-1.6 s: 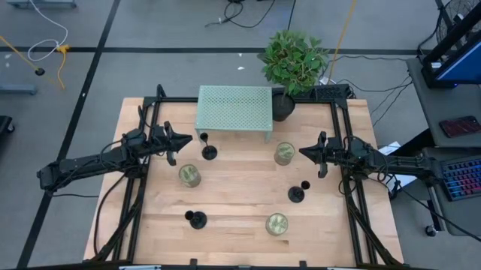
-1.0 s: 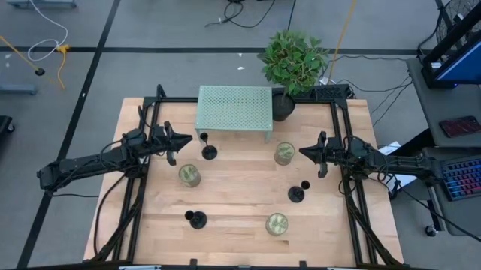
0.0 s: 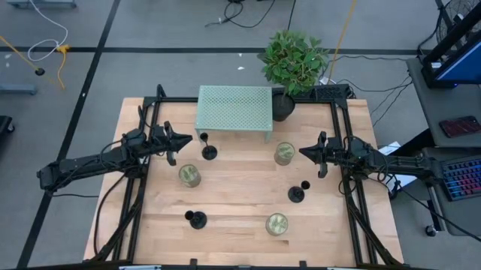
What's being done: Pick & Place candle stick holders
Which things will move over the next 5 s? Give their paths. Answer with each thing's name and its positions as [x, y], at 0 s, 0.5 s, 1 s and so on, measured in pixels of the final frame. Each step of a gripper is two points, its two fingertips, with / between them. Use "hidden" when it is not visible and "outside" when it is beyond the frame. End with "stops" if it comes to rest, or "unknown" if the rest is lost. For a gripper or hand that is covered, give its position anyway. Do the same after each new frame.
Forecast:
black candlestick holder: [208, 149] [208, 149] [208, 149] [208, 149] [208, 149] [208, 149] [214, 155] [219, 128] [214, 96] [212, 88] [212, 88]
robot's left gripper: [193, 137]/[193, 139] [192, 136]/[193, 138] [190, 133]/[190, 135] [197, 139]/[198, 146] [204, 140]/[206, 148] [211, 138]/[213, 143] [219, 149]/[219, 149] [224, 125]/[224, 125] [216, 85]/[216, 85] [213, 80]/[214, 80] [212, 79]/[214, 81]
robot's right gripper: [299, 151]/[299, 151] [301, 146]/[301, 146] [299, 148]/[299, 145] [298, 149]/[299, 139] [297, 148]/[299, 137] [296, 141]/[300, 130] [292, 142]/[296, 132] [289, 146]/[292, 137] [287, 147]/[290, 138] stops

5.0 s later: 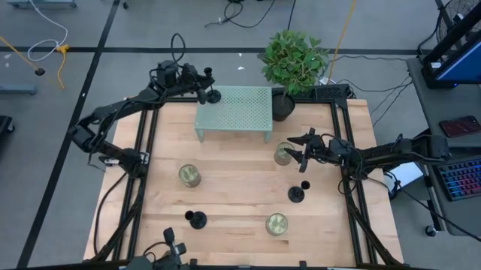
black candlestick holder: [298, 192] [298, 192] [298, 192] [298, 193] [298, 194] [298, 192] [298, 192] [294, 181] [288, 159] [270, 142] [262, 108]
robot's left gripper: [212, 79]/[214, 81] [212, 79]/[215, 83] [208, 80]/[211, 85] [202, 87]/[205, 92] [204, 93]/[207, 98] [206, 95]/[208, 101] [206, 96]/[208, 102] [206, 96]/[208, 101] [206, 96]/[208, 101] [210, 101]/[211, 107] [214, 110]/[215, 116]
robot's right gripper: [285, 149]/[288, 140] [286, 152]/[288, 142] [295, 153]/[296, 142] [303, 183]/[297, 173] [300, 188]/[294, 175] [305, 192]/[297, 179] [299, 192]/[293, 181] [295, 188]/[294, 184] [292, 153]/[292, 153] [266, 132]/[266, 132] [256, 95]/[256, 95]

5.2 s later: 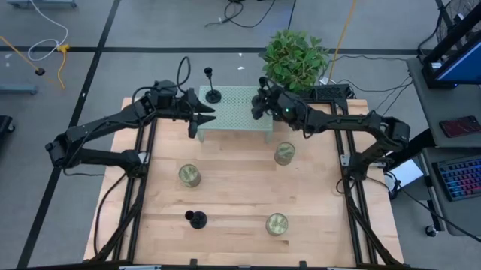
black candlestick holder: [196, 219] [196, 219] [196, 219] [196, 219] [196, 219] [196, 219] [196, 219] [196, 219] [201, 214] [213, 201] [226, 171]
robot's left gripper: [215, 111]/[215, 118] [216, 115]/[217, 122] [216, 116]/[216, 122] [215, 125]/[214, 132] [206, 130]/[207, 137] [187, 153]/[188, 160] [188, 191]/[184, 198] [196, 211]/[191, 218] [203, 217]/[198, 224] [208, 215]/[207, 216] [234, 167]/[234, 168]
robot's right gripper: [259, 89]/[260, 89] [259, 85]/[259, 85] [259, 85]/[261, 84] [257, 86]/[263, 83] [259, 90]/[267, 84] [256, 108]/[264, 101] [257, 128]/[263, 120] [251, 138]/[256, 129] [250, 138]/[255, 129] [250, 138]/[255, 129] [257, 139]/[261, 129]

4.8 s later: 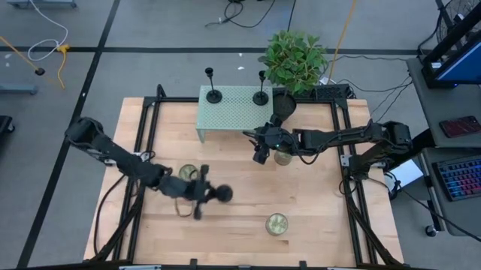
black candlestick holder: [220, 194] [235, 136] [236, 106] [235, 94] stops
robot's left gripper: [226, 194]/[226, 195] [241, 130]/[241, 131] [238, 94]/[239, 94] [238, 89]/[238, 89] [237, 87]/[237, 88] [235, 86]/[236, 86] [236, 86]/[238, 88] [235, 86]/[237, 88] [234, 87]/[238, 92] [229, 96]/[234, 101] [234, 110]/[234, 111]
robot's right gripper: [250, 138]/[255, 129] [273, 135]/[278, 126] stops

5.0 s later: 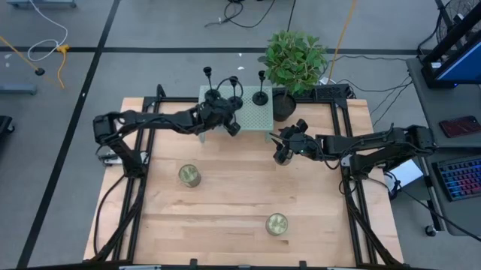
green glass candle jar: [189, 175] [189, 175] [189, 175] [189, 175] [189, 175] hidden hidden hidden hidden [214, 151] [207, 110]
robot's left gripper: [234, 110]/[234, 111] [233, 105]/[234, 105] [236, 110]/[236, 110] [214, 124]/[216, 130] [199, 170]/[200, 178] [193, 180]/[196, 187] [191, 179]/[194, 186] [191, 181]/[192, 185] [196, 179]/[196, 179] [214, 155]/[214, 155] [208, 118]/[208, 118]
robot's right gripper: [272, 137]/[279, 129] [272, 137]/[279, 129] [270, 146]/[275, 137] [269, 153]/[273, 142] [267, 154]/[272, 143] [268, 154]/[272, 143] [266, 154]/[270, 142] stops

